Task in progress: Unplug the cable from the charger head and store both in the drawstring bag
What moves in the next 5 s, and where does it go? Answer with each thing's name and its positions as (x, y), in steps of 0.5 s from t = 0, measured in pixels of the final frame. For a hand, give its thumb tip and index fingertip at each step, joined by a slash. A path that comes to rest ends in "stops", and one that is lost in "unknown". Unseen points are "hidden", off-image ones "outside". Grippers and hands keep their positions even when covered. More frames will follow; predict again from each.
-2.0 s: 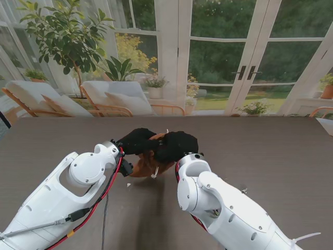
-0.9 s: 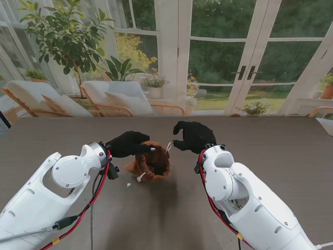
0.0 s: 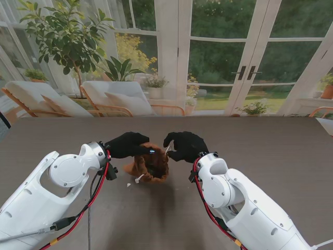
left hand: (154, 152)/(149, 140) (155, 153)/(150, 141) (155, 153)/(150, 141) (154, 153)/(150, 141) (154, 153)/(149, 142) (153, 154)/(148, 142) (149, 153)/(144, 142) (148, 153)/(143, 142) (146, 152)/(140, 141) (148, 153)/(143, 141) (149, 154)/(144, 142)
right hand: (168, 153)/(165, 146) (165, 154)/(162, 150) (163, 153)/(162, 148) (165, 151)/(166, 144) (166, 148)/(169, 140) (168, 143)/(171, 135) (167, 136)/(171, 129) (171, 131)/(173, 126) (176, 129)/(178, 123) (176, 129)/(172, 122) (173, 134)/(173, 128)

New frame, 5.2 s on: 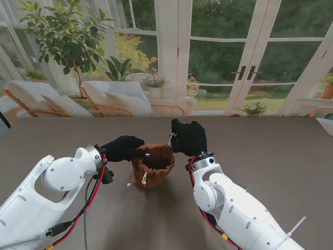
brown drawstring bag: (152, 166) (152, 166) (150, 165) (149, 163) (149, 161) (159, 166) (163, 159) (163, 160) (165, 159) (163, 166) (164, 166)
left hand: (149, 155)/(144, 143) (149, 155)/(144, 143) (147, 154)/(142, 143) (145, 151)/(139, 141) (139, 147)/(138, 140) (132, 154)/(130, 145) (122, 154)/(119, 141) (132, 153)/(134, 137) (136, 145)/(136, 128) (138, 145)/(141, 128) (141, 147)/(148, 129)
right hand: (172, 136)/(173, 130) (170, 135)/(174, 131) (168, 132)/(173, 129) (168, 128)/(174, 126) (164, 126)/(171, 124) (163, 124)/(170, 123) (163, 118)/(170, 117) (163, 114)/(171, 113) (161, 115)/(169, 113) (160, 119)/(167, 116) (159, 121)/(165, 118)

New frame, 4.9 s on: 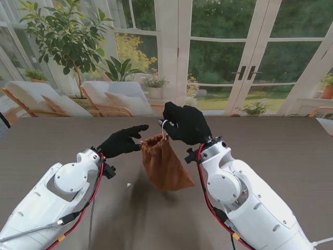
brown drawstring bag: (164, 165) (162, 168) (165, 166) (164, 164) (162, 160) (159, 161) (154, 161) (152, 164) (150, 166) (149, 168) (149, 170)
left hand: (141, 147)/(148, 127) (141, 145)/(146, 140) (142, 146)/(144, 141) (138, 150)/(140, 144) (136, 151)/(137, 146) (136, 152)/(136, 147) (135, 150)/(135, 146) (132, 150)/(133, 146) (130, 151)/(131, 146) (128, 151)/(129, 147) (125, 152)/(126, 148)
right hand: (159, 121)/(165, 118) (159, 121)/(165, 118) (160, 121)/(166, 118) (162, 119)/(169, 116) (163, 119)/(169, 115) (165, 117)/(170, 113) (167, 116)/(171, 113) (169, 118)/(172, 113) (171, 120)/(174, 115) (174, 122)/(177, 118) (175, 124)/(180, 120)

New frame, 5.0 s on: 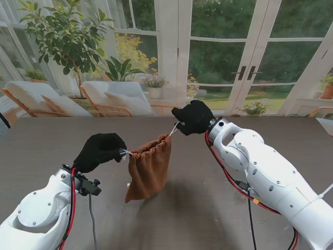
brown drawstring bag: (149, 170) (150, 169) (153, 170) (154, 171) (155, 170) (156, 170) (158, 170) (156, 175) (153, 178) stops
left hand: (125, 152)/(126, 148) (121, 158)/(123, 155) (119, 160)/(121, 156) (116, 160)/(119, 156) (115, 158)/(117, 154) (113, 158)/(115, 154) (113, 157)/(114, 153) (119, 154)/(120, 151) (125, 157)/(126, 154) (129, 170)/(130, 166) (125, 180)/(127, 175)
right hand: (175, 124)/(180, 120) (178, 126)/(182, 121) (180, 127)/(183, 122) (181, 129)/(185, 124) (184, 130)/(187, 125) (186, 131)/(189, 126) (187, 130)/(191, 126) (186, 132)/(190, 128) (185, 135)/(188, 131) (181, 142)/(183, 137) (175, 150)/(177, 144)

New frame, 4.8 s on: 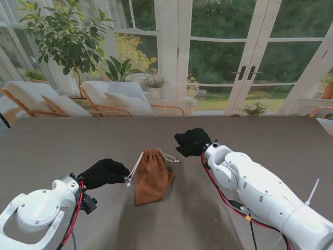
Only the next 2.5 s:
left hand: (128, 179)/(130, 173) (121, 182)/(122, 177) (124, 168)/(126, 160) (127, 162)/(129, 146) (133, 163)/(134, 143) (135, 166)/(136, 146)
right hand: (176, 148)/(178, 142) (172, 153)/(176, 149) (175, 147)/(178, 142) (185, 151)/(186, 140) (198, 160)/(196, 147) (206, 167)/(204, 153)

